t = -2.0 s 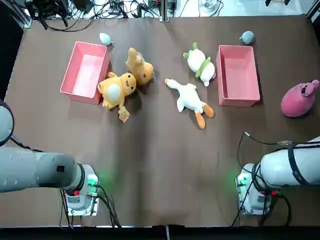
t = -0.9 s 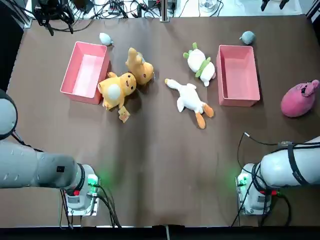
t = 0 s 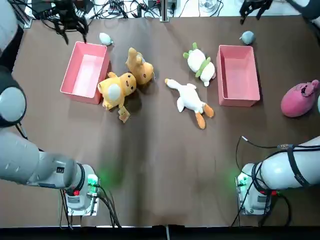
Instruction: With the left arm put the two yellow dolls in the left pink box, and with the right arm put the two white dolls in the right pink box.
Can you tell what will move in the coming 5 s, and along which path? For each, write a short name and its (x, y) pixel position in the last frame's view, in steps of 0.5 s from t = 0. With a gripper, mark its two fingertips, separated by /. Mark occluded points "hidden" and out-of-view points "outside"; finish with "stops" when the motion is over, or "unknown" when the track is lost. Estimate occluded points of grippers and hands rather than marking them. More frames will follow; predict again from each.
yellow dinosaur plush doll with tag: (117, 90) (117, 90) (117, 90) (117, 90) (117, 90) (117, 90) (116, 90) (113, 83) (109, 69) (104, 59) (89, 60)
white plush doll with green trim: (201, 64) (201, 64) (201, 64) (201, 64) (200, 65) (200, 65) (200, 64) (209, 63) (225, 62) (238, 63) (238, 69)
left gripper: (67, 44)/(86, 43) (88, 53)/(104, 53) (102, 66)/(117, 69) (105, 71)/(117, 73) (107, 75)/(117, 76) (109, 76)/(117, 77) (111, 76)/(115, 77) (108, 68)/(111, 69) (103, 56)/(105, 56) (96, 46)/(98, 46) (82, 46)/(85, 46)
right gripper: (242, 24)/(258, 20) (215, 49)/(226, 42) (205, 63)/(214, 55) (198, 69)/(208, 60) (198, 71)/(208, 62) (198, 73)/(208, 63) (199, 70)/(206, 64) (210, 68)/(215, 63) (226, 66)/(231, 61) (240, 67)/(245, 61) (240, 73)/(245, 67)

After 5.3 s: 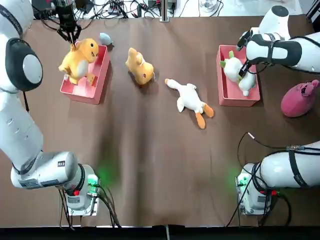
yellow dinosaur plush doll with tag: (79, 61) (84, 67) stops
yellow plush doll: (140, 67) (140, 67) (140, 67) (140, 67) (140, 67) (140, 67) (140, 68) (133, 67) (117, 64) (101, 61) (93, 61)
white plush doll with green trim: (238, 73) (239, 82) stops
white goose plush doll: (190, 100) (190, 100) (190, 100) (190, 100) (190, 100) (190, 100) (195, 93) (207, 81) (219, 72) (231, 62) (237, 57)
left gripper: (73, 47)/(75, 47) (78, 53)/(81, 53) (74, 56)/(84, 54) (80, 50)/(95, 47) (102, 49)/(115, 41) (121, 55)/(132, 45) (132, 63)/(141, 54) (126, 63)/(135, 57) (110, 58)/(119, 55) (94, 52)/(102, 53) (85, 53)/(94, 55)
right gripper: (239, 77)/(245, 71) (239, 78)/(247, 70) (220, 74)/(229, 65) (195, 90)/(204, 81) (188, 101)/(198, 91) (186, 103)/(194, 95) (192, 92)/(198, 87) (204, 79)/(209, 73) (216, 71)/(222, 65) (229, 62)/(235, 57) (238, 54)/(244, 48)

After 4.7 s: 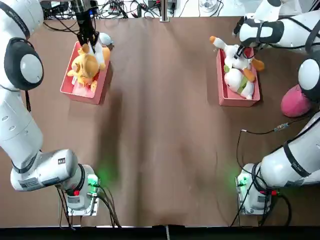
yellow plush doll: (94, 59) (92, 63) (91, 68) (90, 69) (90, 67) stops
left gripper: (86, 50)/(94, 52) (85, 55)/(93, 58) (83, 61)/(92, 64) (80, 60)/(91, 62) (76, 54)/(89, 55) (70, 47)/(84, 47) (56, 33)/(73, 33) (52, 30)/(71, 30) (48, 27)/(68, 26) (46, 26)/(67, 24) (45, 29)/(66, 27)
right gripper: (235, 58)/(242, 53) (239, 50)/(246, 43) (243, 41)/(251, 33) (252, 30)/(263, 23) (263, 17)/(279, 13) (272, 8)/(291, 7) (270, 14)/(289, 13) (270, 13)/(289, 12) (269, 12)/(288, 11) stops

